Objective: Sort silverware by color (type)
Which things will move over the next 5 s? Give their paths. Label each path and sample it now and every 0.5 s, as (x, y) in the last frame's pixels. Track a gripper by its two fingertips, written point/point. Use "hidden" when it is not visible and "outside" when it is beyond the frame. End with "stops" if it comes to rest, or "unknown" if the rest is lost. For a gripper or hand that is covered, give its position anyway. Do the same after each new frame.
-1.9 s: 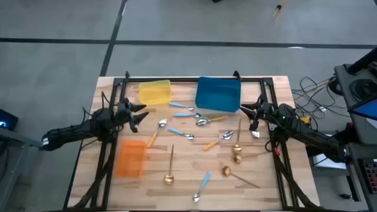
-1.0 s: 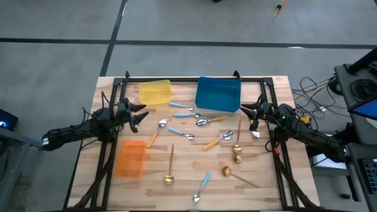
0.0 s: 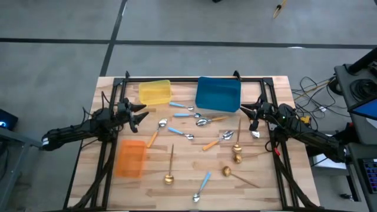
robot's left gripper: (147, 106)/(149, 112) (147, 106)/(149, 112) (147, 106)/(149, 112) (147, 107)/(149, 112) (151, 115)/(151, 119) (156, 121)/(155, 126) (165, 121)/(165, 126) (179, 116)/(180, 124) (179, 100)/(182, 108) (180, 99)/(182, 107) (176, 95)/(179, 102)
robot's right gripper: (238, 109)/(239, 107) (238, 109)/(239, 107) (238, 109)/(239, 107) (238, 109)/(239, 107) (241, 103)/(241, 102) (243, 100)/(243, 99) (243, 100)/(243, 99) (239, 106)/(239, 105) (237, 113)/(237, 112) (230, 117)/(230, 115) (223, 125)/(224, 123)

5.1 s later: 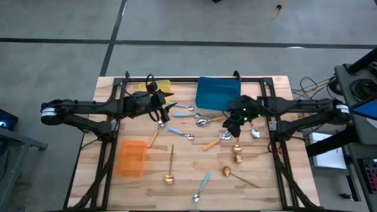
wooden-handled spoon: (219, 141) (219, 141) (219, 141) (219, 141) (219, 141) (219, 141) (219, 141) (219, 141) (220, 143) (218, 141) (216, 129)
robot's left gripper: (173, 94)/(176, 101) (162, 92)/(166, 99) (152, 89)/(156, 97) stops
robot's right gripper: (223, 127)/(223, 125) (218, 134)/(218, 132) (213, 139)/(213, 137) (213, 141)/(213, 139) (213, 144)/(212, 141) (213, 147)/(212, 140) (214, 146)/(212, 140) (215, 146)/(214, 141) (215, 145)/(214, 144) (211, 143)/(211, 142) (205, 129)/(205, 127)

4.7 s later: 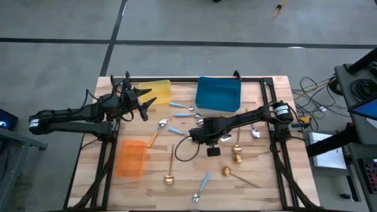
wooden-handled spoon: (216, 140) (216, 122) (217, 104) (217, 87) (218, 88) (217, 88) (218, 90) stops
robot's right gripper: (209, 139)/(209, 138) (203, 118)/(202, 117) (208, 95)/(208, 94) (212, 87)/(212, 86) (213, 89)/(214, 88) (212, 87)/(212, 86) (214, 90)/(214, 89) (214, 89)/(214, 88) (213, 89)/(213, 88) (213, 89)/(213, 88) (215, 92)/(215, 91)

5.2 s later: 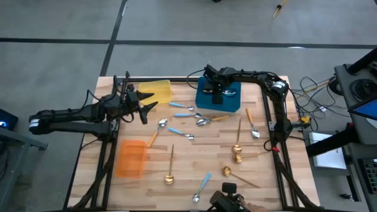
robot's left gripper: (154, 94)/(158, 101) (154, 94)/(158, 101) (154, 95)/(158, 102) (163, 110)/(165, 116) (173, 127)/(175, 133) (179, 132)/(181, 139) (182, 135)/(182, 142) (182, 134)/(182, 141) (181, 134)/(182, 141) (183, 126)/(184, 134) (186, 129)/(188, 136)
robot's right gripper: (215, 92)/(215, 91) (215, 91)/(215, 88) (213, 88)/(213, 86) (204, 96)/(204, 93) (202, 107)/(202, 104) (209, 108)/(209, 105) (211, 118)/(211, 115) (210, 118)/(210, 115) (213, 116)/(213, 114) (215, 113)/(215, 111) (218, 112)/(218, 110)

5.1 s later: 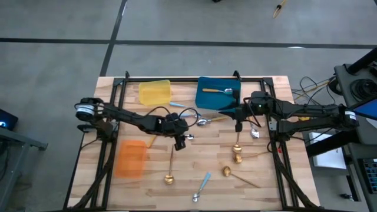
blue-handled spoon: (181, 133) (181, 133) (181, 133) (181, 133) (181, 133) (181, 133) (182, 132) (180, 130) (167, 138) (153, 152) hidden
robot's left gripper: (185, 129)/(187, 136) (181, 130)/(182, 137) (182, 128)/(184, 135) (183, 127)/(184, 134) (182, 129)/(183, 136) (181, 131)/(181, 136) (182, 134)/(182, 134) (186, 130)/(186, 130) (164, 136)/(164, 136) (145, 155)/(145, 156) (132, 154)/(132, 154)

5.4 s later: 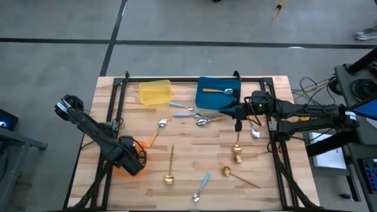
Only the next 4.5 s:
robot's left gripper: (129, 156)/(130, 156) (129, 158)/(130, 158) (130, 157)/(130, 157) (129, 157)/(130, 157) (129, 158)/(131, 158) (130, 158)/(131, 158) (130, 158)/(132, 159) (129, 160)/(134, 161) (137, 153)/(141, 155) (152, 142)/(155, 144)

